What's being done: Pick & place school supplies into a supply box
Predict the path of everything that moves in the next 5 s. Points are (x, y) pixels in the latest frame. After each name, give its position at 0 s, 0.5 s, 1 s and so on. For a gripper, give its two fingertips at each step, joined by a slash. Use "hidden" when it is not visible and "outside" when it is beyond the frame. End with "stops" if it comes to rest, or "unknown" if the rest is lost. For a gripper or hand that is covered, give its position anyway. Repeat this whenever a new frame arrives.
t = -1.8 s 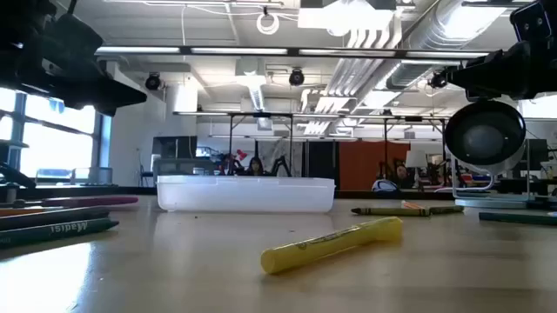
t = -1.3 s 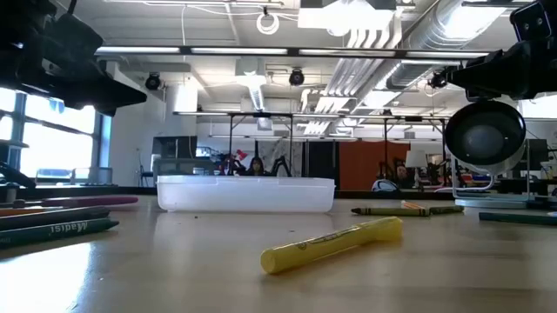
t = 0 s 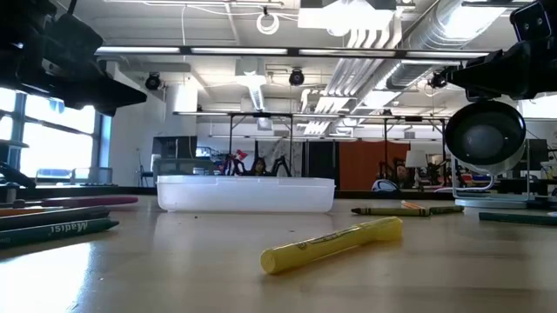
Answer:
robot's left gripper: (144, 98)/(142, 96) (144, 98)/(142, 96) (144, 98)/(142, 96) (144, 98)/(142, 96) (145, 95)/(143, 94) (137, 96)/(134, 94) (126, 122)/(124, 120) (106, 181)/(104, 178) (124, 179)/(124, 171) (122, 174)/(123, 169) (108, 203)/(111, 200)
robot's right gripper: (451, 77)/(451, 77) (451, 77)/(451, 77) (451, 77)/(451, 77) (451, 77)/(451, 77) (451, 77)/(451, 77) (451, 77)/(451, 77) (451, 77)/(451, 77) (451, 83)/(451, 83) (447, 87)/(447, 87) (435, 34)/(435, 34) (398, 37)/(398, 37)

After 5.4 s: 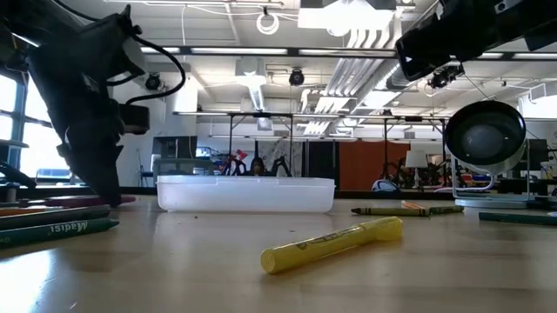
pink scissors: (78, 202) (99, 179) (178, 115) (264, 144) (267, 166) (261, 180) (249, 189) (242, 199) (236, 202) stops
robot's left gripper: (109, 212)/(111, 212) (151, 170)/(151, 170) (240, 93)/(241, 92) (306, 130)/(307, 129) (302, 165)/(305, 164) (296, 171)/(305, 168) (271, 154)/(272, 154) (261, 177)/(263, 177) (263, 191)/(263, 191) (277, 166)/(277, 166) (244, 77)/(245, 76)
robot's right gripper: (397, 38)/(397, 38) outside outside outside outside outside outside (376, 2)/(376, 2) (376, 3)/(376, 3) (376, 4)/(376, 4) (368, 48)/(363, 57)

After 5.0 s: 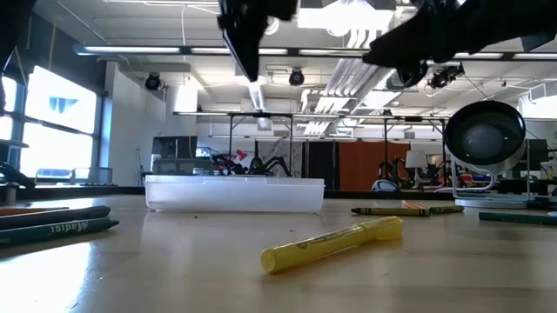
olive green crayon: (391, 211) (391, 211) (391, 211) (391, 211) (390, 211) (357, 179) (302, 124) (258, 184) (248, 205) stops
robot's left gripper: (244, 77)/(245, 76) (173, 30)/(174, 30) (202, 47)/(202, 43) (207, 57)/(207, 54) (207, 59)/(207, 57) stops
robot's right gripper: (368, 48)/(363, 57) (361, 119)/(355, 125) (382, 166)/(380, 167) (381, 197)/(378, 196) (381, 241)/(381, 236) (358, 191)/(358, 191) (275, 126)/(275, 126) (227, 192)/(228, 192) (248, 117)/(247, 120) (375, 136)/(369, 132) (443, 168)/(434, 165)

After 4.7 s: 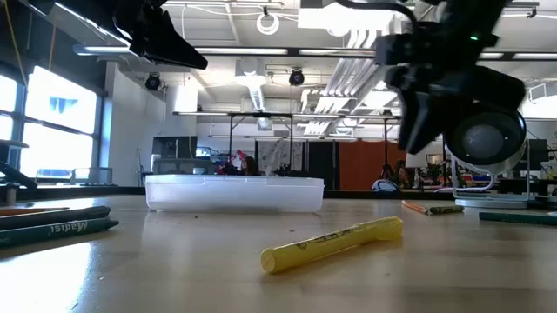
green crayon: (446, 210) (446, 210) (446, 210) (444, 210) (378, 141) (278, 160) (262, 202) (258, 208) stops
orange pencil: (415, 207) (415, 207) (415, 207) (409, 207) (405, 207) (405, 207) (405, 207) (405, 207) (405, 207) (402, 208) (420, 208)
robot's left gripper: (208, 63)/(208, 61) (209, 61)/(209, 59) (213, 53)/(213, 50) (212, 54)/(213, 51) (212, 55)/(213, 52) (213, 54)/(213, 51) (212, 57)/(212, 54) stops
robot's right gripper: (415, 155)/(407, 150) (450, 192)/(439, 190) (441, 206)/(432, 203) (436, 224)/(434, 223) (367, 142)/(366, 143) (240, 152)/(240, 152) (242, 197)/(242, 196) (268, 156)/(268, 153) (388, 137)/(380, 136) (407, 210)/(395, 204) (399, 224)/(392, 222)

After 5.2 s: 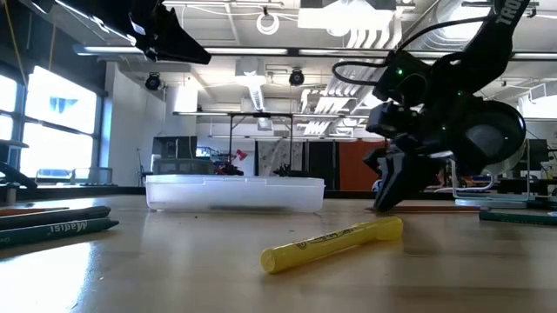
orange pencil: (427, 209) (423, 210) (423, 210) (424, 210) (424, 210) (418, 205) (359, 162) (280, 159) (238, 186) (238, 196) (238, 203)
robot's left gripper: (211, 58)/(212, 56) (211, 58)/(212, 55) (211, 58)/(212, 55) (211, 57)/(212, 55) (211, 57)/(213, 54) (211, 57)/(212, 54) (213, 52)/(215, 49) (217, 40)/(218, 36) (216, 42)/(218, 38) (204, 47)/(205, 42) (68, 107)/(63, 96)
robot's right gripper: (383, 226)/(382, 226) (367, 221)/(366, 219) (370, 223)/(366, 219) (393, 220)/(389, 219) (365, 243)/(363, 239) (354, 228)/(354, 228) (294, 113)/(294, 113) (183, 161)/(183, 161) (161, 167)/(164, 165) (202, 101)/(204, 99) (268, 59)/(263, 64)

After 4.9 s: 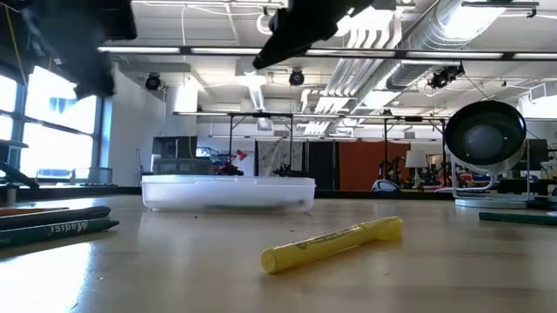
orange pencil with eraser: (21, 212) (21, 212) (21, 212) (38, 212) (63, 210) (73, 210) stops
robot's left gripper: (103, 96)/(100, 86) (20, 182)/(14, 180) (33, 224)/(28, 226) (78, 218)/(78, 219) (114, 208)/(114, 208) (146, 168)/(146, 168) (104, 180)/(98, 185) (106, 215)/(104, 219) (96, 230)/(94, 231) (103, 229)/(103, 231) (103, 230)/(102, 232)
robot's right gripper: (262, 57)/(258, 62) (270, 62)/(264, 66) (269, 61)/(263, 65) (269, 60)/(263, 64) (270, 60)/(264, 65) (270, 61)/(265, 65) (276, 63)/(269, 68) stops

